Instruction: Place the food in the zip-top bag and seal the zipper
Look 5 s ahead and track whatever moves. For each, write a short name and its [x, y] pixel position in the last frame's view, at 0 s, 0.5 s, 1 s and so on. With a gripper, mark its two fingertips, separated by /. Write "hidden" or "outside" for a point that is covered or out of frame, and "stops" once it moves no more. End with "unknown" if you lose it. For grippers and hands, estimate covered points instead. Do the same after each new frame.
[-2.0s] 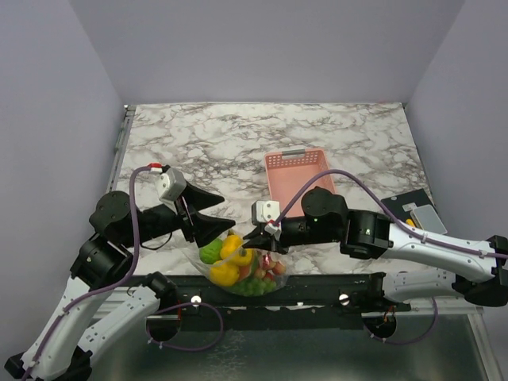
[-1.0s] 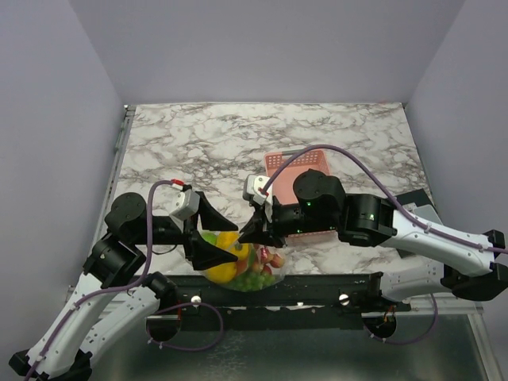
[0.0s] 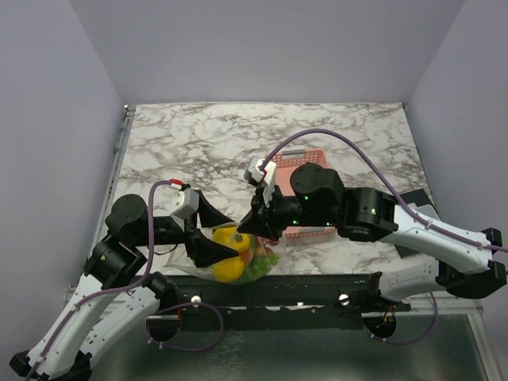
clear zip-top bag of toy food: [233, 255] [231, 254] [227, 255] [223, 258] [222, 262] [222, 267] [222, 268] [222, 269] [223, 270] [235, 270] [245, 271]
robot's left gripper: [238, 225]/[239, 252] [236, 223]/[240, 242] [235, 225]/[236, 229] [235, 229]/[235, 229] [235, 237]/[235, 237] [235, 242]/[235, 242] [234, 244]/[234, 244] [234, 245]/[234, 245] [234, 246]/[234, 246] [234, 239]/[235, 250] [235, 229]/[236, 251]
robot's right gripper: [239, 226]/[239, 226] [236, 223]/[236, 223] [236, 221]/[236, 221] [237, 222]/[239, 218] [246, 241]/[249, 224] [242, 250]/[242, 232] [236, 247]/[236, 239] [234, 247]/[233, 241] [233, 243]/[233, 243] [237, 246]/[237, 246] [240, 251]/[240, 251]

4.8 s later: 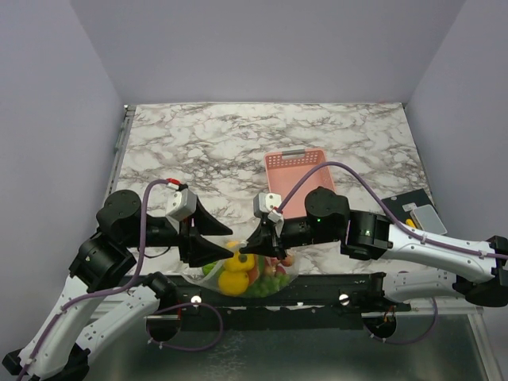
clear zip-top bag of toy food: [245, 270] [244, 273] [242, 273] [241, 273] [241, 273] [246, 268] [251, 256] [254, 243] [260, 232] [267, 218] [272, 212]
robot's left gripper: [234, 233]/[234, 253] [239, 229]/[240, 249] [241, 236]/[241, 247] [241, 241]/[241, 245] [239, 245]/[239, 245] [239, 244]/[239, 244] [239, 243]/[239, 243] [237, 238]/[237, 238] [235, 238]/[235, 238] [233, 241]/[233, 241] [230, 240]/[230, 240]
robot's right gripper: [239, 249]/[239, 249] [237, 251]/[237, 251] [235, 250]/[235, 250] [235, 250]/[235, 250] [234, 249]/[234, 249] [245, 239]/[245, 239] [263, 217]/[263, 217] [274, 199]/[274, 199] [283, 185]/[283, 185] [297, 170]/[297, 170] [307, 164]/[307, 164]

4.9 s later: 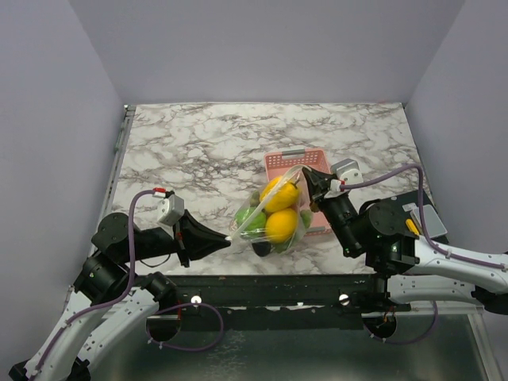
clear zip-top bag of toy food: [272, 213] [280, 205] [307, 183] [284, 207] [274, 223] [263, 240] [260, 252] [258, 251] [256, 244] [236, 224] [217, 198]
robot's left gripper: [231, 241]/[231, 241] [229, 234]/[230, 238] [223, 212]/[233, 231] [222, 200]/[234, 224] [226, 196]/[239, 223] [233, 208]/[242, 234] [237, 225]/[240, 240] [240, 236]/[240, 236] [239, 223]/[239, 223] [235, 204]/[235, 204] [218, 176]/[218, 176]
robot's right gripper: [306, 164]/[306, 164] [310, 163]/[310, 163] [315, 164]/[315, 164] [299, 175]/[299, 175] [279, 194]/[279, 194] [268, 214]/[268, 214] [265, 222]/[265, 222] [264, 221]/[264, 221] [269, 211]/[270, 209] [292, 201]/[301, 190] [301, 203]/[312, 193]

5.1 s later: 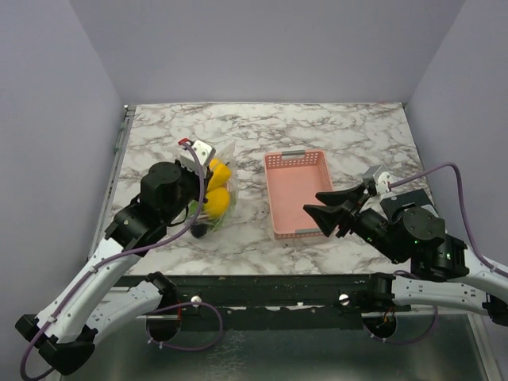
clear zip-top bag of toy food: [213, 193] [209, 180] [206, 170] [209, 168] [217, 181] [217, 187] [219, 192] stops
robot's left gripper: [212, 171]/[212, 171] [205, 155]/[205, 155] [197, 141]/[197, 141] [222, 148]/[222, 148] [238, 184]/[238, 184] [228, 193]/[236, 194] [223, 183]/[250, 187] [225, 164]/[254, 171] [198, 164]/[227, 166] [182, 172]/[210, 169] [176, 177]/[205, 177]
robot's right gripper: [304, 204]/[314, 193] [309, 205]/[320, 194] [314, 205]/[325, 195] [311, 210]/[321, 199] [310, 212]/[321, 202] [307, 212]/[323, 202] [297, 210]/[318, 199] [294, 190]/[320, 181] [330, 174]/[356, 176] [334, 180]/[360, 181] [347, 186]/[373, 183]

